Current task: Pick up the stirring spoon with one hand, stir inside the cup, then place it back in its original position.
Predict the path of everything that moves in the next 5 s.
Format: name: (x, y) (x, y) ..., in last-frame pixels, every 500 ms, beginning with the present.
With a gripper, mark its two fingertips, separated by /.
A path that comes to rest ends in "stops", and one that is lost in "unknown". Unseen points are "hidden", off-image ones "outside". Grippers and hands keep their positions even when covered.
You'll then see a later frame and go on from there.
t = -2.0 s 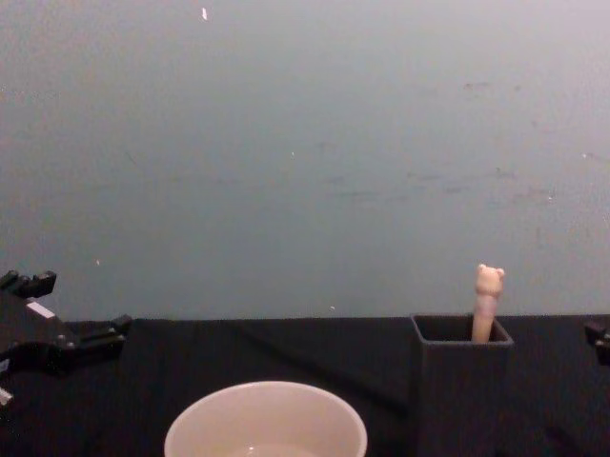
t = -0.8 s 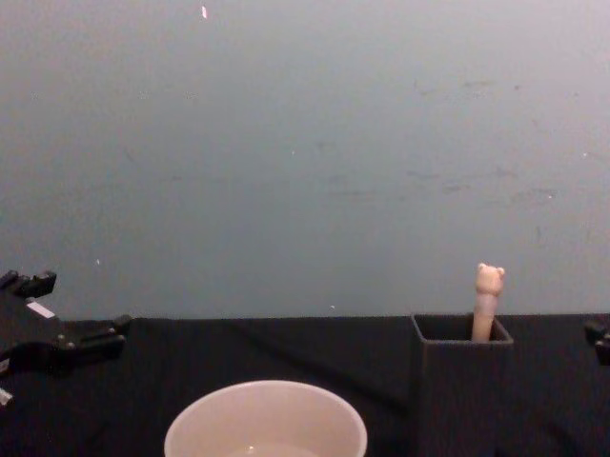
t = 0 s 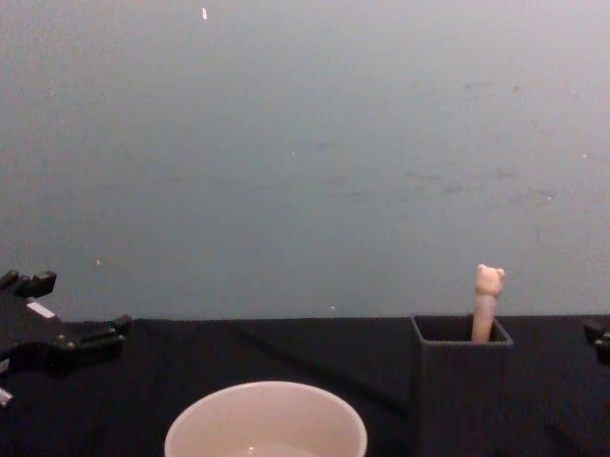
robot's right gripper: (595, 330)/outside (591, 319)/outside (560, 327)/outside (507, 326)/(563, 291) (465, 309)/(520, 278) (455, 307)/(510, 278) (454, 304)/(508, 276) (454, 304)/(508, 276) (458, 301)/(502, 278) (472, 295)/(492, 284) (477, 293)/(490, 286)

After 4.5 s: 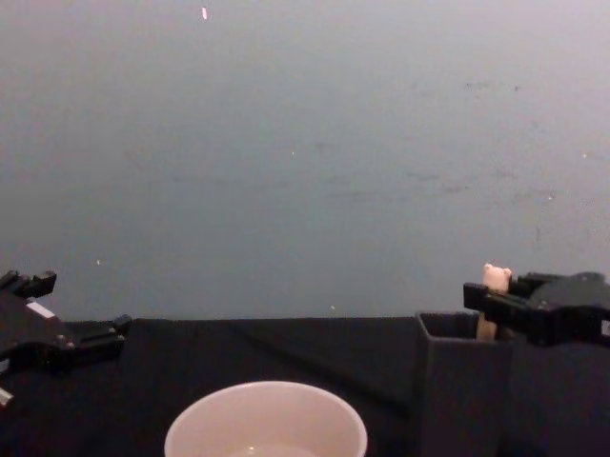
spoon with bear-shaped handle: (481, 361) (482, 358) (482, 356) (487, 335) (493, 290) (498, 248) (489, 191) (430, 189) (356, 250) (314, 319) (285, 371)
robot's right gripper: (472, 295)/(492, 284) (477, 293)/(490, 286) (474, 293)/(486, 287) (480, 264)/(492, 258) (491, 214)/(504, 211) (503, 169)/(515, 167) (500, 108)/(512, 108) (444, 98)/(456, 100) (343, 165)/(356, 164) (303, 236)/(316, 229) (276, 294)/(289, 283)

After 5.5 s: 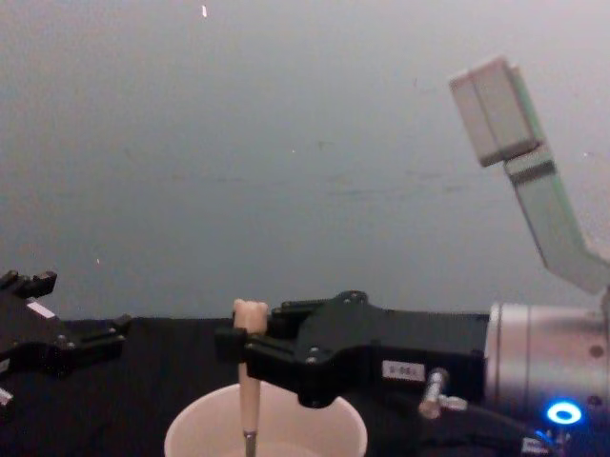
spoon with bear-shaped handle: (250, 414) (269, 395) (289, 376) (309, 377) (271, 399) (230, 382) (258, 358) (279, 376) (295, 406) (293, 394) (292, 382)
robot's right gripper: (225, 339)/(239, 325) (203, 329)/(217, 317) (249, 300)/(263, 290) (285, 293)/(299, 284) (251, 318)/(265, 307) (200, 303)/(215, 293) (226, 279)/(240, 270) (278, 295)/(291, 284) (275, 321)/(288, 309) (215, 326)/(230, 315) (234, 307)/(249, 298)

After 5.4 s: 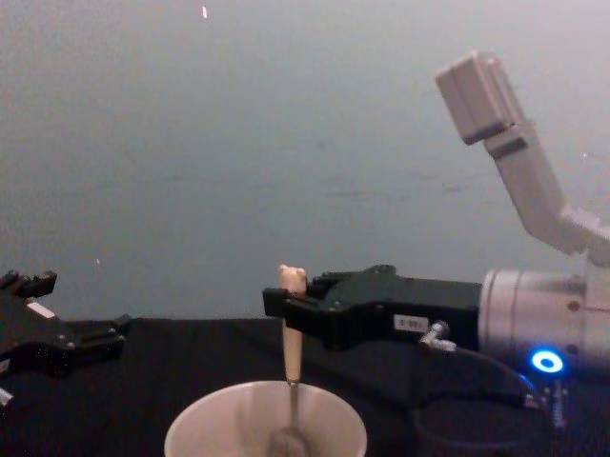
spoon with bear-shaped handle: (291, 373) (288, 404) (277, 416) (251, 402) (267, 379) (300, 382) (295, 392) (283, 389) (298, 355) (332, 282) (384, 215)
robot's right gripper: (274, 300)/(287, 291) (292, 319)/(305, 308) (247, 346)/(261, 334) (216, 335)/(231, 324) (243, 298)/(258, 289) (285, 305)/(298, 296) (271, 318)/(284, 307) (260, 306)/(274, 296) (280, 273)/(294, 265) (325, 194)/(338, 191) (386, 122)/(398, 123)

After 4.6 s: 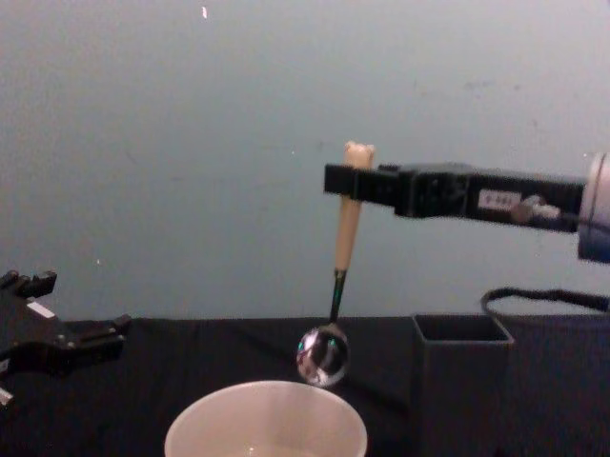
spoon with bear-shaped handle: (340, 265) (396, 203) (457, 192) (464, 230) (470, 267) (471, 306) (468, 327) (466, 345) (471, 340) stops
robot's right gripper: (337, 174)/(350, 172) (399, 115)/(411, 116) (461, 107)/(473, 108) (485, 128)/(497, 128) (476, 179)/(488, 178) (464, 232)/(476, 229) (458, 262)/(470, 259) (461, 274)/(473, 271) (468, 268)/(480, 266) stops

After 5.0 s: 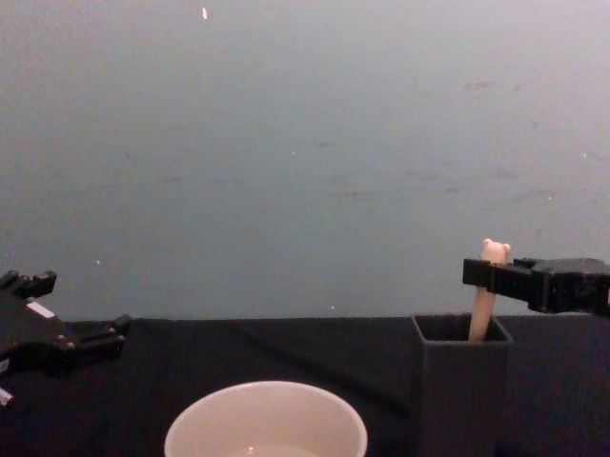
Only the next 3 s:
spoon with bear-shaped handle: (474, 342) (476, 360) stops
robot's right gripper: (472, 271)/(484, 268) (458, 273)/(491, 265) (455, 258)/(508, 246) (518, 189)/(590, 180) (551, 324)/outside (554, 340)/outside (554, 339)/outside

